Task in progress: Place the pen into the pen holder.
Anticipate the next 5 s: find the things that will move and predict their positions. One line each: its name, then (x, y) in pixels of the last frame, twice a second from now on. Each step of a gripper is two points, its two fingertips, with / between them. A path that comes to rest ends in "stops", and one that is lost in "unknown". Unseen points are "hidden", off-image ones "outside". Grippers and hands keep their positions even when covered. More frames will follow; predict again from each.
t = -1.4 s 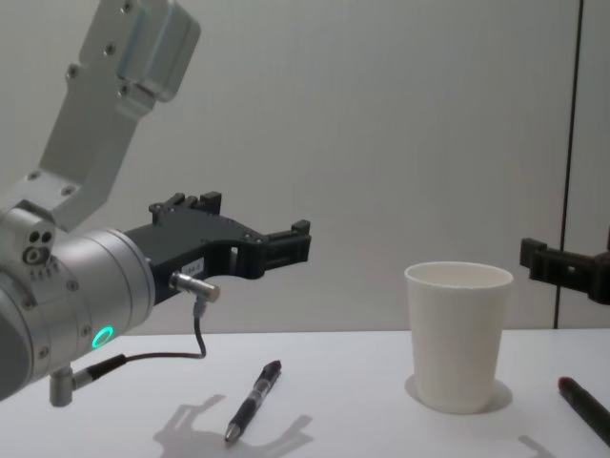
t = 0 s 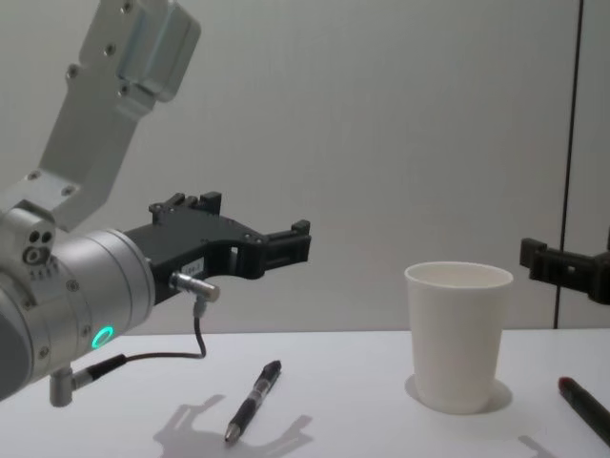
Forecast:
right gripper: (529, 252)/(608, 236) (557, 250)/(608, 235) (584, 248)/(608, 234) (605, 252)/(608, 240) (600, 279)/(608, 271) (578, 328)/(608, 320) (559, 373)/(608, 366) (547, 404)/(608, 396) (541, 415)/(608, 408) (541, 416)/(608, 408) (546, 415)/(608, 408)

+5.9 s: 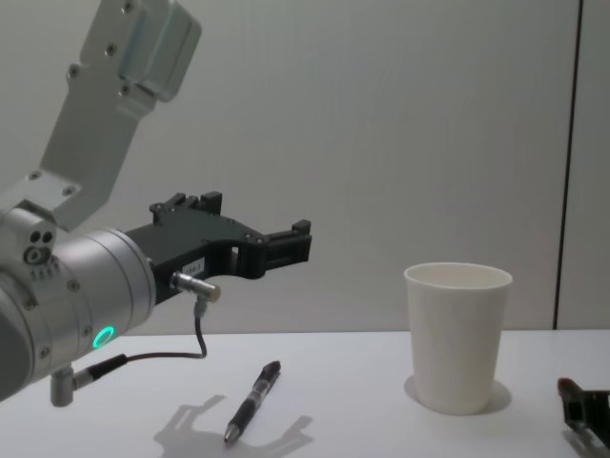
black marker with red ends: (600, 423) (600, 419) (601, 412) (601, 406) (606, 339) (608, 248) (601, 164) (553, 143) (507, 166) (474, 184) (442, 202)
right gripper: (570, 409)/(594, 406) (574, 407)/(596, 403) (578, 401)/(598, 397) (582, 396)/(601, 391) (590, 332)/(608, 327) (597, 245)/(608, 240) (576, 149)/(596, 141) (528, 125)/(550, 115) (481, 150)/(502, 140) (449, 167)/(469, 157) (416, 183)/(436, 174)

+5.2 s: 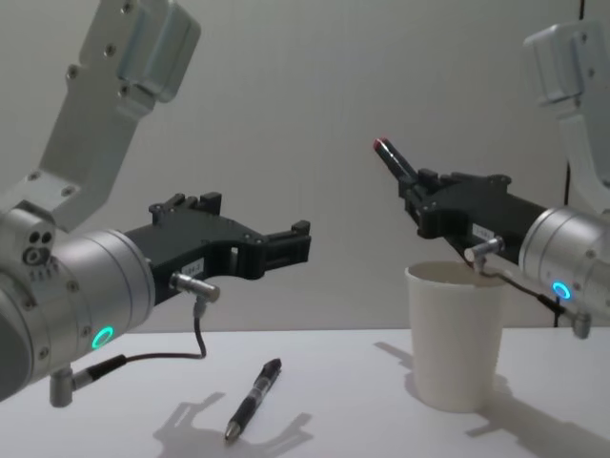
black marker with red ends: (431, 208) (445, 258) (458, 307) stops
left gripper: (213, 202)/(302, 232) (213, 202)/(302, 232) (213, 202)/(302, 232) (213, 202)/(302, 232) (213, 202)/(302, 232) (213, 202)/(302, 232) (213, 202)/(302, 232) (213, 202)/(302, 232) (214, 209)/(303, 239) (199, 233)/(284, 263) (195, 261)/(277, 290)
right gripper: (405, 189)/(425, 179) (389, 193)/(434, 177) (373, 198)/(443, 174) (401, 170)/(476, 151) (419, 173)/(497, 156) (465, 203)/(547, 188) (503, 230)/(587, 216) (525, 248)/(606, 232) (529, 252)/(608, 236) stops

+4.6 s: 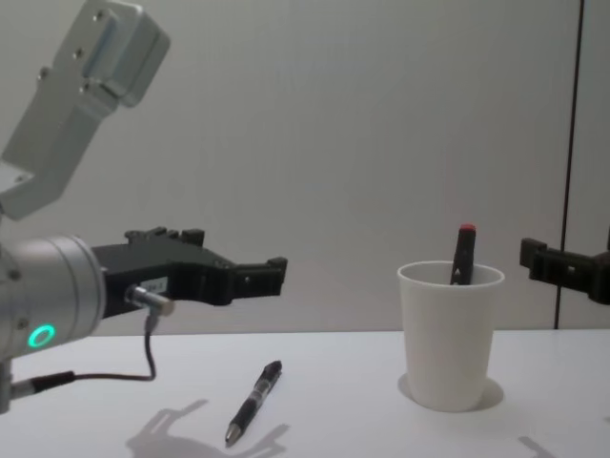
left gripper: (195, 239)/(279, 269) (195, 267)/(276, 296) (195, 295)/(273, 323) (200, 320)/(277, 345) (193, 347)/(274, 371) (189, 370)/(272, 392) (193, 379)/(275, 400) (199, 385)/(279, 406) (204, 390)/(283, 411) (200, 386)/(281, 407) (210, 388)/(274, 404)

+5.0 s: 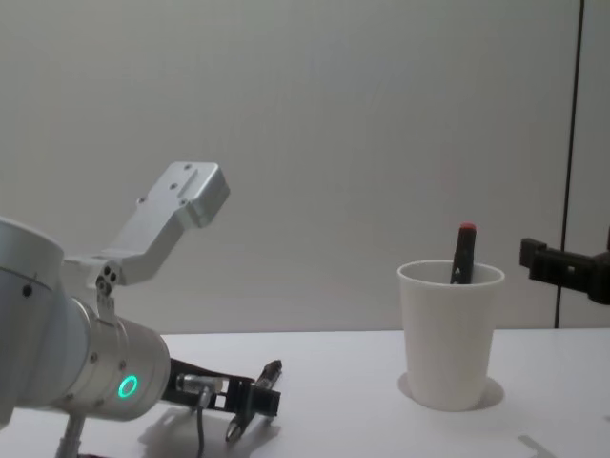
black and silver ballpoint pen: (254, 401) (247, 400) (243, 398) (244, 353) (245, 308) (242, 228) (273, 179) (328, 156) (383, 133) (416, 126) (435, 128)
left gripper: (210, 388)/(274, 404) (234, 397)/(253, 402) (235, 397)/(247, 401) (236, 352)/(247, 356) (237, 308)/(247, 311) (232, 233)/(241, 236) (260, 189)/(269, 192) (311, 171)/(320, 173) (363, 153)/(371, 154) (394, 148)/(402, 149) (411, 151)/(419, 153)
right gripper: (529, 252)/(608, 236) (529, 252)/(608, 236) (529, 252)/(608, 236) (529, 252)/(608, 236) (529, 252)/(608, 236) (529, 252)/(608, 236) (529, 252)/(608, 236) (529, 252)/(608, 236) (529, 252)/(608, 236) (521, 244)/(602, 232) (507, 231)/(589, 226)

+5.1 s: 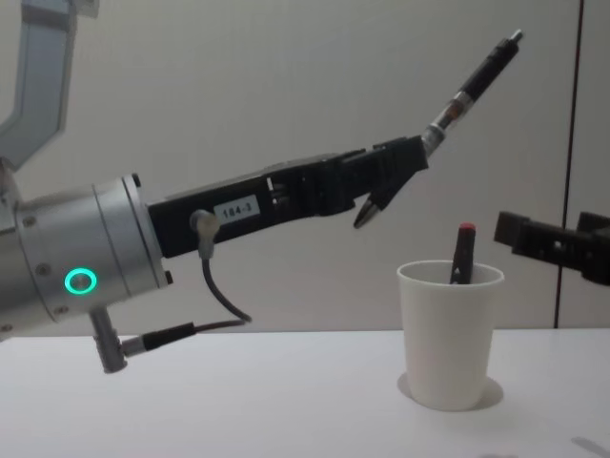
left gripper: (415, 152)/(422, 154) (417, 153)/(425, 155) (417, 153)/(425, 155) (417, 153)/(425, 155) (417, 153)/(425, 155) (417, 153)/(425, 155) (417, 153)/(425, 155) (417, 153)/(425, 155) (417, 153)/(425, 155) (411, 153)/(432, 155) (400, 152)/(443, 152)
right gripper: (504, 228)/(586, 225) (508, 178)/(573, 207) (547, 95)/(588, 167) (546, 26)/(578, 120) (484, 34)/(527, 123) (442, 52)/(493, 136) (424, 70)/(469, 140) (424, 86)/(454, 132) (434, 100)/(450, 124) stops

